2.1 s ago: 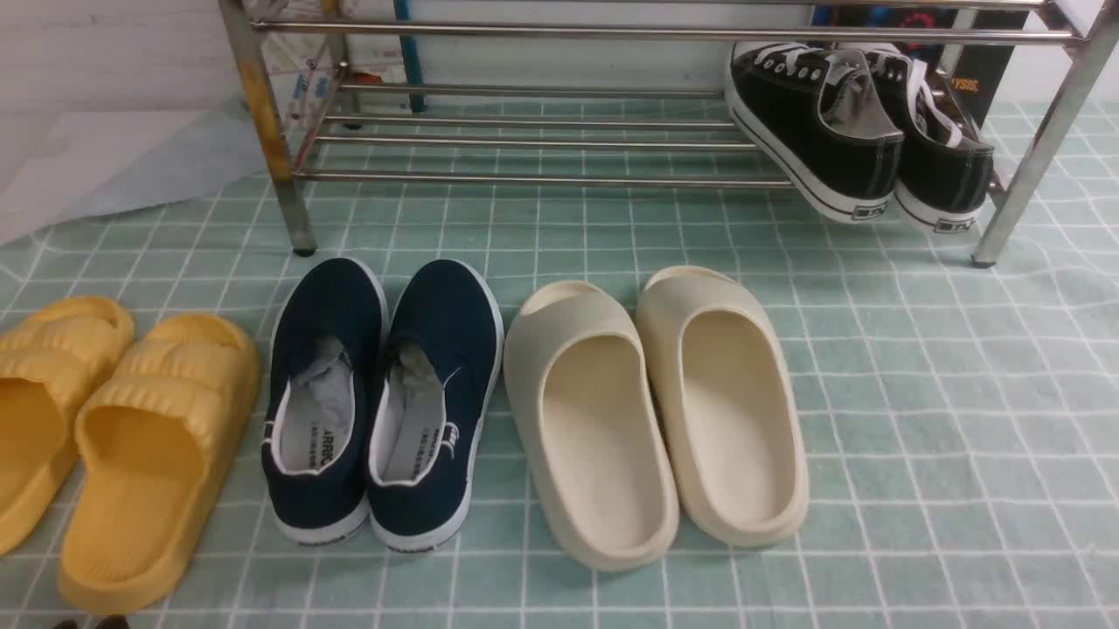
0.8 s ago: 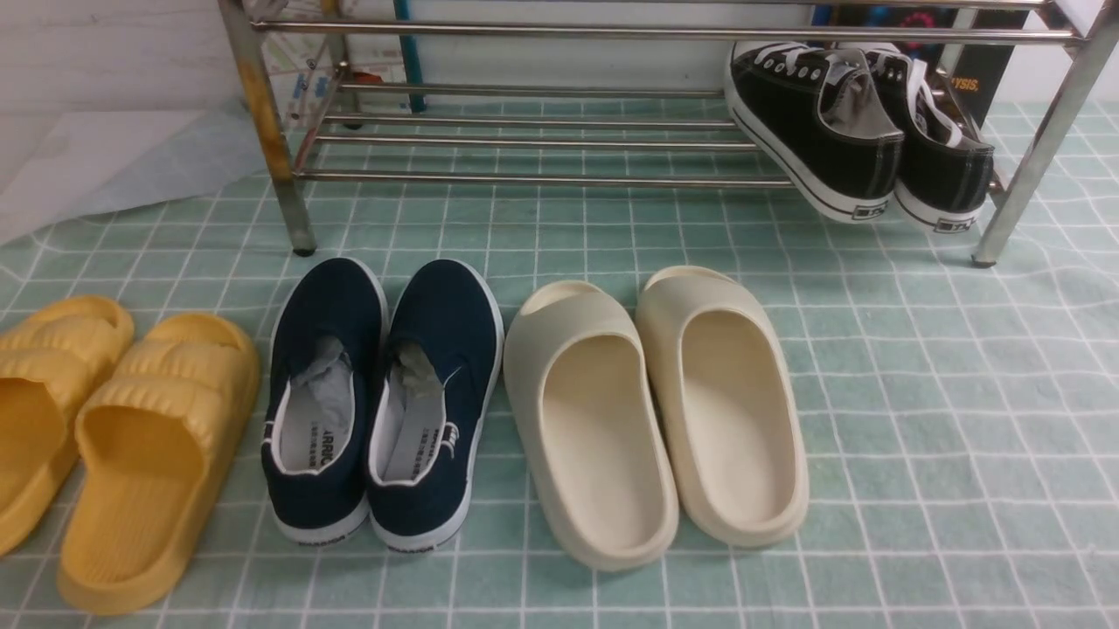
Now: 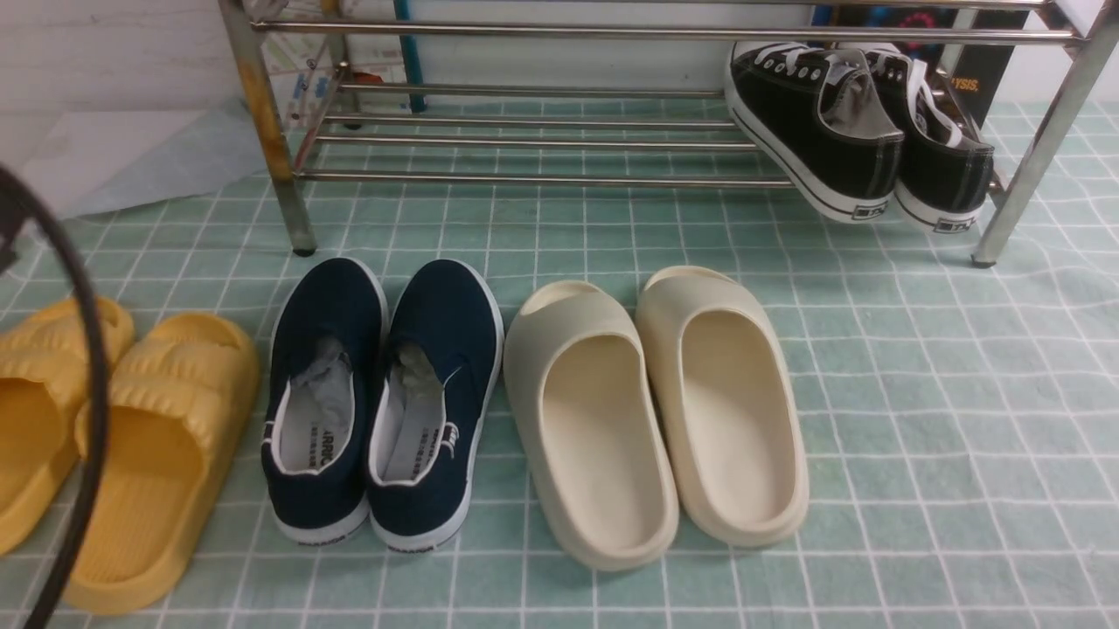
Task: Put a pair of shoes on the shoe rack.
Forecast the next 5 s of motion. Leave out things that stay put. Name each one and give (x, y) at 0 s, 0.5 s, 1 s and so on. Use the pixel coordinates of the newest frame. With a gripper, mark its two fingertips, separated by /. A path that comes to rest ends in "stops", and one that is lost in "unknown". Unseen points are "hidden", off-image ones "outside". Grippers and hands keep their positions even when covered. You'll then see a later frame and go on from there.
navy slip-on shoe: (325, 400) (325, 400) (325, 400) (336, 360) (385, 201) (415, 130) (419, 118) (419, 122) stops
robot's left gripper: outside/(15, 195) (309, 406)/(309, 406) (269, 424)/(317, 418) (270, 392)/(275, 391) (330, 208)/(335, 207) (383, 142)/(387, 141) (387, 125)/(390, 125) (369, 118)/(409, 107) (334, 131)/(396, 122) (338, 425)/(395, 418) (384, 430)/(385, 430)

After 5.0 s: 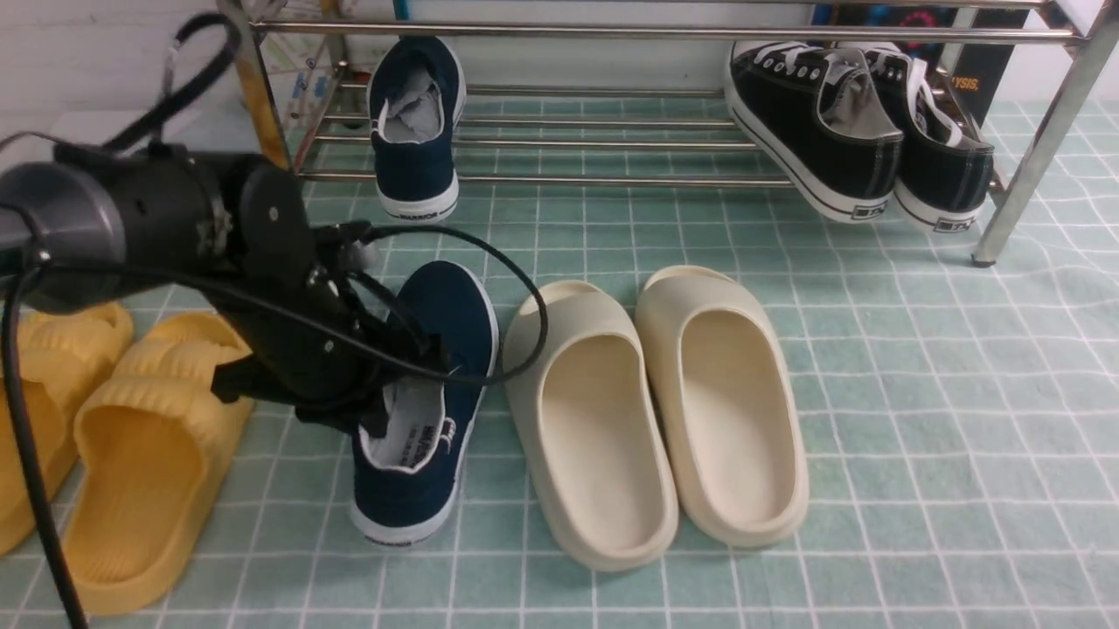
navy slip-on shoe: (425, 400) (476, 240) (530, 171) (536, 123) (527, 123) (519, 126) stops
robot's left gripper: (384, 430)/(385, 430) (445, 262)/(446, 262) (519, 160)/(520, 159) (532, 146)/(533, 145) (513, 145)/(514, 144) (498, 115)/(535, 100) (457, 105)/(477, 102) outside (134, 414)/(134, 414) outside (82, 571)/(82, 571)

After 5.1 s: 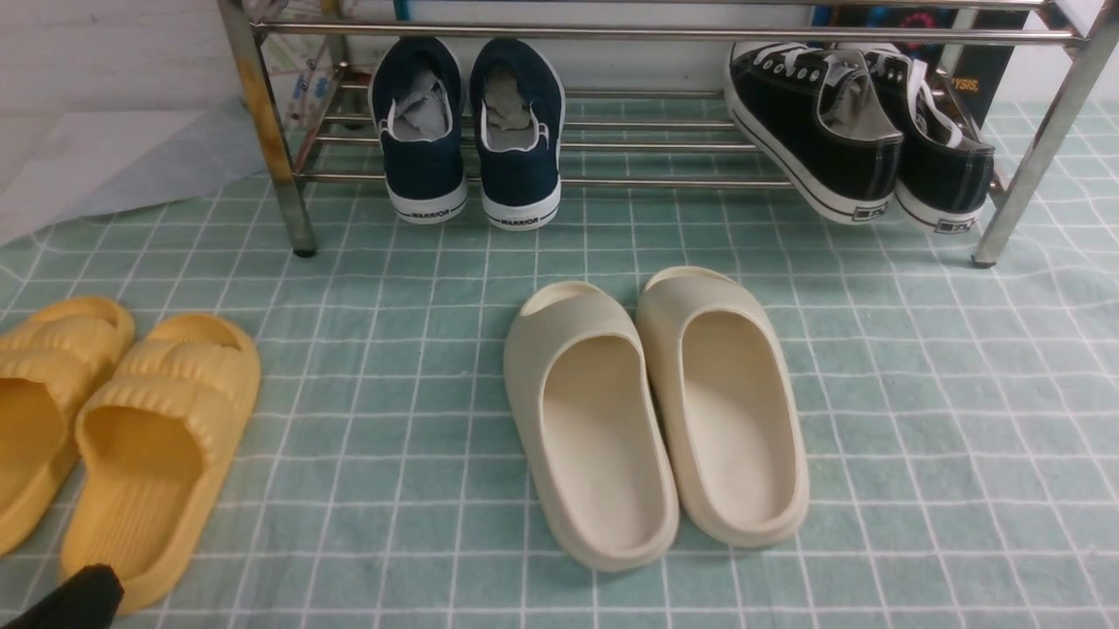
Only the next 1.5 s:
robot's left gripper: (92, 590)/(92, 590) outside stops

